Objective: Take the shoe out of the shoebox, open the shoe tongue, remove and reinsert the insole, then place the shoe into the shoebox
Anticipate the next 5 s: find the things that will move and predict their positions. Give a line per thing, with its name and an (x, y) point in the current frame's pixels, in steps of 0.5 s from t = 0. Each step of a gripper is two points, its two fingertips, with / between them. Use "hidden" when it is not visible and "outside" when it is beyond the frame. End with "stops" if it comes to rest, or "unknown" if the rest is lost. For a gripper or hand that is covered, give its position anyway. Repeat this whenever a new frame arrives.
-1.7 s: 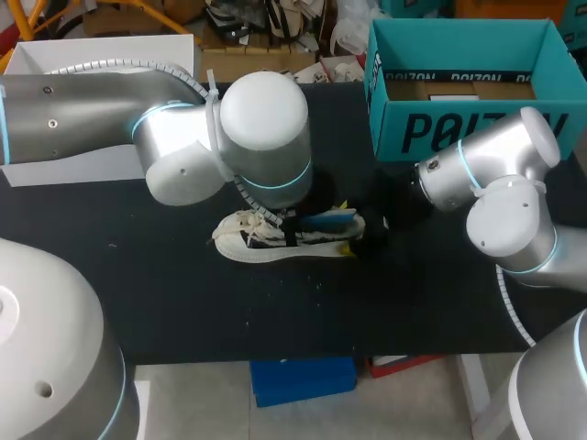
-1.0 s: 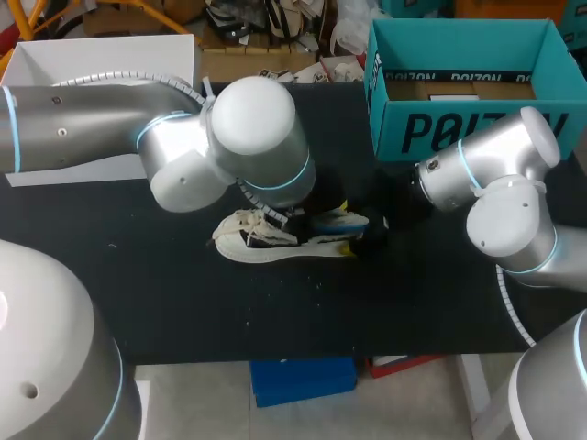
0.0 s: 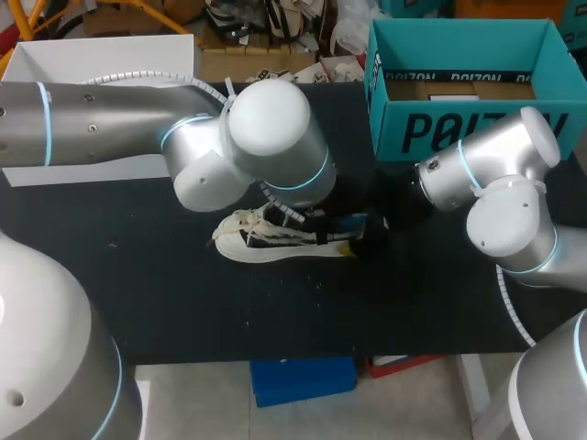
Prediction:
blue and white insole: (322, 229) (335, 212) (348, 195) (361, 178) (355, 173) (355, 167) (356, 153) (357, 139) (351, 137) stops
robot's left gripper: (333, 221)/(334, 228) (342, 226)/(342, 229) (368, 202)/(368, 205) (383, 159)/(383, 162) (372, 153)/(371, 155) (362, 143)/(361, 144) (354, 119)/(353, 121) (351, 108)/(350, 110) (343, 105)/(342, 107) stops
robot's right gripper: (336, 250)/(336, 220) (336, 250)/(336, 220) (336, 250)/(336, 220) (336, 250)/(336, 220) (336, 250)/(336, 220) (336, 250)/(336, 220) (336, 250)/(336, 220) (336, 250)/(336, 220) (336, 250)/(336, 220) (340, 252)/(339, 216) (354, 247)/(349, 210)

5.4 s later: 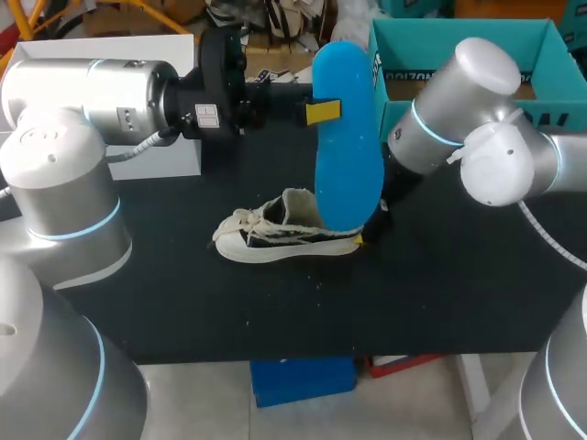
robot's right gripper: (355, 243)/(347, 207) (353, 240)/(344, 203) (350, 240)/(341, 205) (347, 239)/(339, 204) (344, 237)/(336, 203) (344, 240)/(337, 206) (345, 244)/(340, 210) (344, 249)/(338, 215) (345, 254)/(340, 221) (348, 251)/(342, 217) (349, 240)/(339, 205)

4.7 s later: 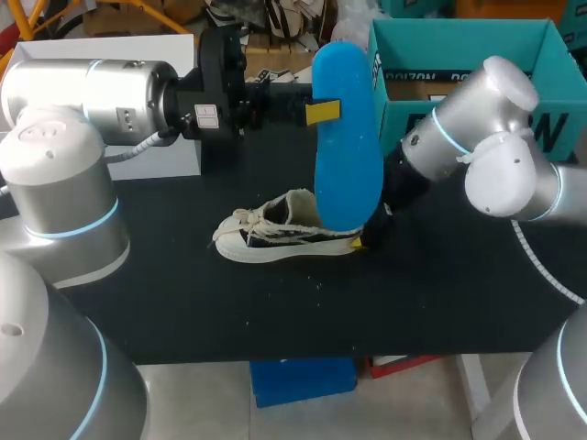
black and white canvas shoe: (289, 232) (289, 232) (289, 232) (289, 232) (289, 232) (288, 231) (291, 225) (302, 207) (318, 184) (323, 184) (326, 190)
robot's right gripper: (350, 247)/(342, 212) (346, 233)/(337, 198) (336, 219)/(324, 184) (319, 221)/(307, 187) (309, 221)/(298, 187) (304, 215)/(299, 199) (301, 207)/(301, 206) (316, 184)/(316, 183) (330, 165)/(331, 164) (334, 169)/(335, 169) (333, 182)/(334, 182)

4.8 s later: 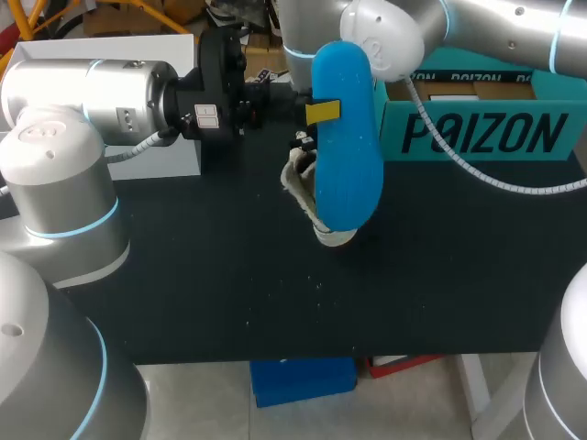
black and white canvas shoe: (325, 187) (329, 193) (331, 197) stops
blue and white insole: (348, 137) (348, 137) (348, 137) (348, 137) (348, 137) (348, 137) (348, 137) (348, 137) (348, 143) (348, 148) (348, 160)
robot's left gripper: (339, 105)/(339, 107) (339, 105)/(339, 107) (339, 105)/(339, 107) (339, 105)/(339, 107) (339, 105)/(339, 107) (339, 105)/(339, 107) (339, 105)/(339, 107) (339, 105)/(339, 107) (339, 105)/(339, 107) (347, 118)/(346, 121) (356, 148)/(355, 152)
robot's right gripper: (333, 179)/(334, 178) (337, 192)/(337, 192) (334, 197)/(349, 196) (321, 180)/(364, 187) (328, 174)/(366, 187) (328, 171)/(364, 188) (342, 155)/(363, 186) (359, 143)/(364, 177) (367, 149)/(364, 182) stops

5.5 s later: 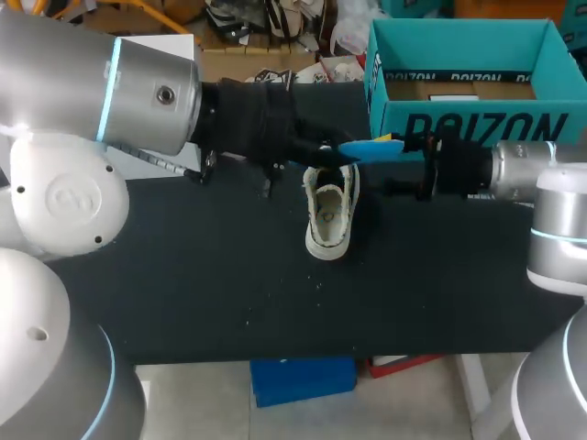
blue and white insole: (347, 155) (342, 184) (329, 215) (329, 228) (334, 251) (322, 248) (321, 227) (324, 202) (326, 193) (327, 188) (327, 188)
robot's left gripper: (359, 151)/(358, 155) (353, 194)/(352, 198) (332, 236)/(331, 239) (337, 245)/(336, 248) (336, 283)/(335, 285) (321, 280)/(320, 282) (320, 258)/(319, 259) (325, 221)/(325, 223) stops
robot's right gripper: (367, 147)/(365, 181) (367, 148)/(365, 181) (367, 147)/(365, 181) (367, 147)/(365, 180) (367, 147)/(365, 181) (367, 147)/(365, 180) (367, 147)/(365, 181) (367, 147)/(365, 181) (363, 149)/(361, 182) (341, 153)/(340, 185) (334, 160)/(335, 186)

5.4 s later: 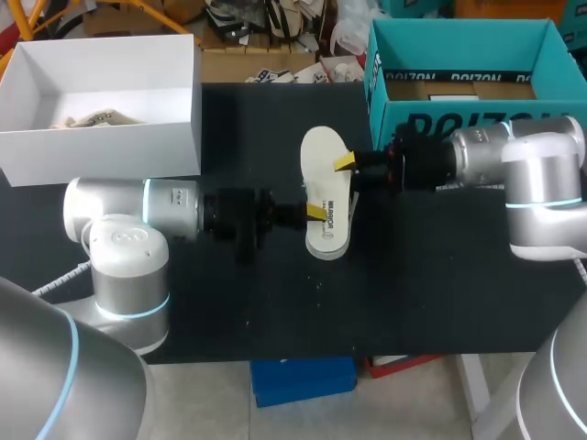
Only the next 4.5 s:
robot's left gripper: (326, 217)/(325, 219) (326, 217)/(325, 218) (327, 217)/(324, 223) (328, 215)/(303, 240) (321, 208)/(282, 230) (333, 213)/(286, 232) (346, 207)/(294, 218) (348, 207)/(295, 215) (338, 183)/(288, 189) (332, 148)/(284, 154)
robot's right gripper: (332, 168)/(333, 181) (329, 179)/(329, 181) stops

